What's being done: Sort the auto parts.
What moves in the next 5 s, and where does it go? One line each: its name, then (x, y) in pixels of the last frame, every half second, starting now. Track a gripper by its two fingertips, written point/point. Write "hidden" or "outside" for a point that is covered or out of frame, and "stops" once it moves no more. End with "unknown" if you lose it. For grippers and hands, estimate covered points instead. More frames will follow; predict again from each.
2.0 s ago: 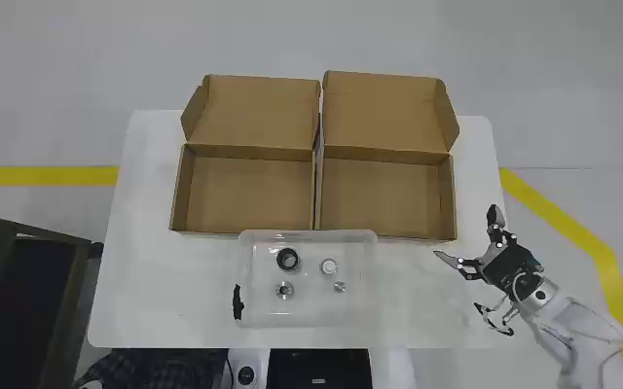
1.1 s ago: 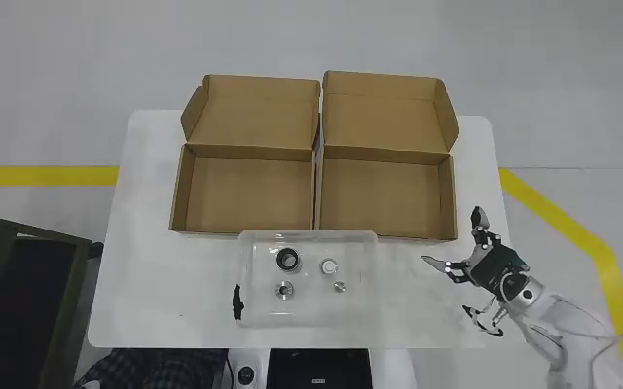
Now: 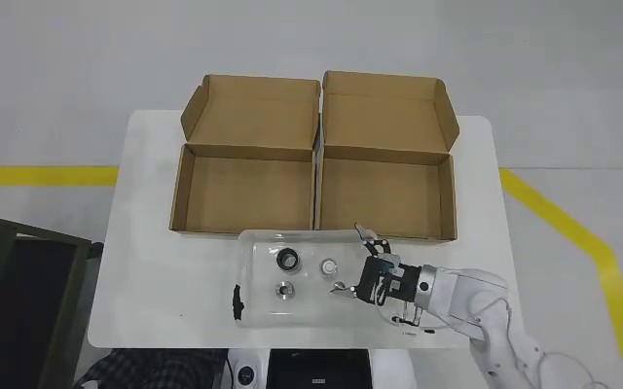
white plastic bottle: (329, 266) (329, 266) (329, 266) (328, 267) (327, 267) (320, 279) (317, 265) (349, 234) (380, 204) (381, 193) (367, 186)
robot's right gripper: (331, 295)/(351, 227) (320, 303)/(335, 236) (317, 306)/(331, 240) (317, 287)/(327, 246) (317, 278)/(322, 258) (306, 290)/(309, 267) (306, 276)/(311, 251) (334, 238)/(343, 215) (372, 206)/(383, 187) (378, 197)/(389, 179) (354, 190)/(368, 174)

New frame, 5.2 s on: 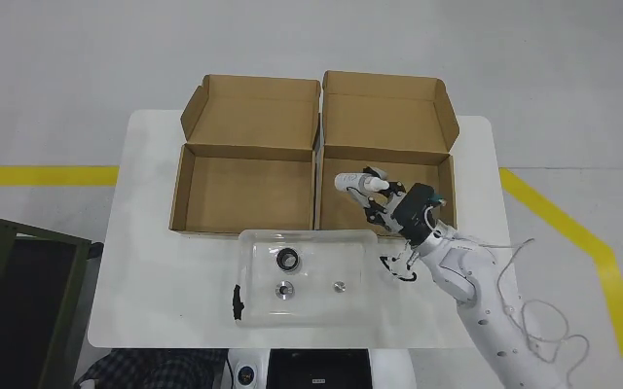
white plastic bottle: (359, 183) (352, 182) (346, 182) stops
robot's right gripper: (347, 187)/(361, 172) (336, 188)/(347, 173) (333, 188)/(344, 173) (326, 201)/(354, 162) (332, 216)/(366, 162) (331, 253)/(360, 190) (329, 288)/(345, 220) (333, 313)/(338, 246) (336, 312)/(339, 247) (337, 309)/(337, 255) (333, 306)/(332, 270)

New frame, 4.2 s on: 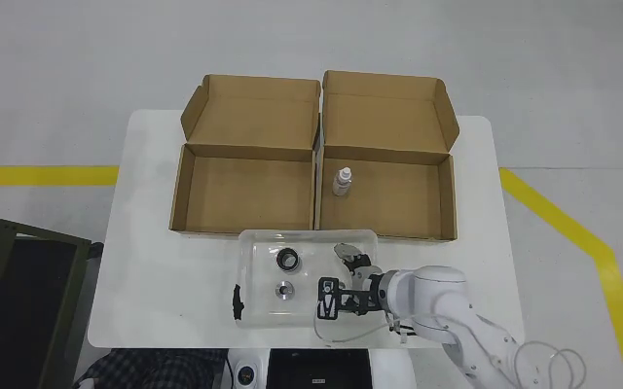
small metal part with yellowish cap: (340, 287) (340, 287) (340, 287) (339, 284) (337, 276) (336, 269) (340, 257) (354, 237) (363, 228) (367, 223) (361, 224)
robot's right gripper: (338, 312)/(340, 248) (335, 309)/(334, 261) (334, 305)/(333, 273) (336, 293)/(336, 277) (332, 293)/(332, 283) (325, 280)/(326, 270) (333, 263)/(336, 252) (345, 240)/(350, 230) (359, 221)/(365, 210) (360, 227)/(366, 215) (355, 231)/(362, 218)

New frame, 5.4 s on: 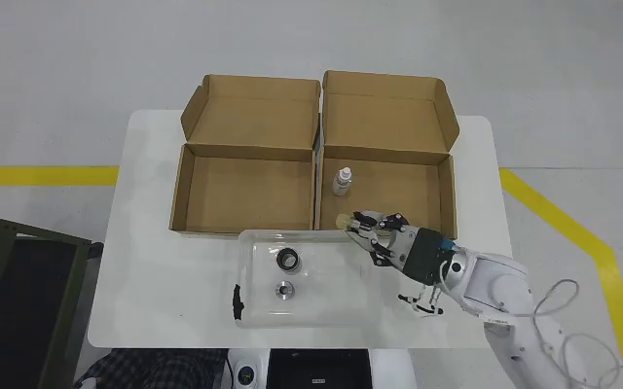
small metal part with yellowish cap: (356, 225) (365, 208) (373, 195) hidden hidden hidden (366, 191) stops
robot's right gripper: (346, 229)/(351, 217) (359, 202)/(364, 193) (363, 198)/(367, 189) (361, 194)/(366, 186) (354, 205)/(368, 177) (356, 210)/(383, 163) (341, 245)/(367, 186) (311, 282)/(325, 219) (291, 286)/(298, 238) (285, 281)/(291, 238) (281, 279)/(287, 240)

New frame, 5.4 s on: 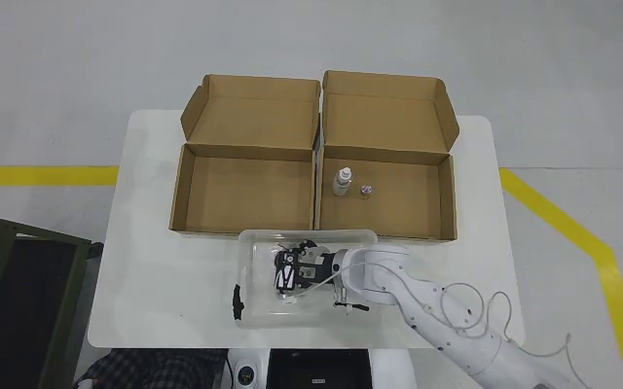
black cylindrical sleeve: (285, 261) (282, 263) (281, 263) (286, 253) (297, 234) (305, 220) (307, 208) (296, 201) (285, 184) (278, 177) (278, 178)
robot's right gripper: (279, 279)/(283, 244) (275, 279)/(278, 251) (276, 280)/(280, 250) (275, 272)/(282, 240) (285, 250)/(296, 218) (293, 235)/(304, 205) (295, 223)/(308, 195) (282, 215)/(297, 187) (273, 193)/(287, 168) (265, 187)/(279, 163) (267, 188)/(278, 165)

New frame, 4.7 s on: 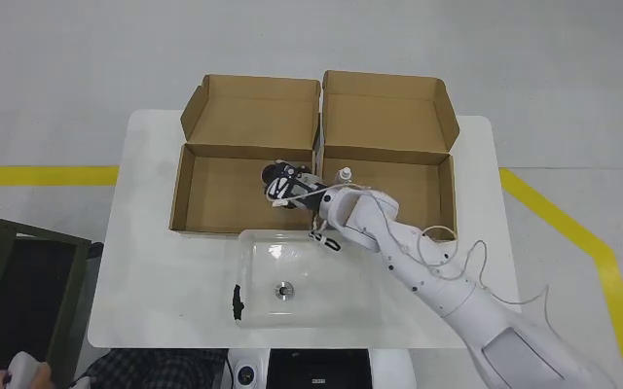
robot's right gripper: (265, 189)/(278, 165) (268, 190)/(279, 167) (268, 198)/(282, 167) (259, 199)/(276, 163) (256, 241)/(273, 191) (271, 291)/(282, 229) (283, 308)/(289, 249) (283, 311)/(285, 259) (280, 308)/(281, 269) (276, 300)/(277, 281) (272, 295)/(273, 276)

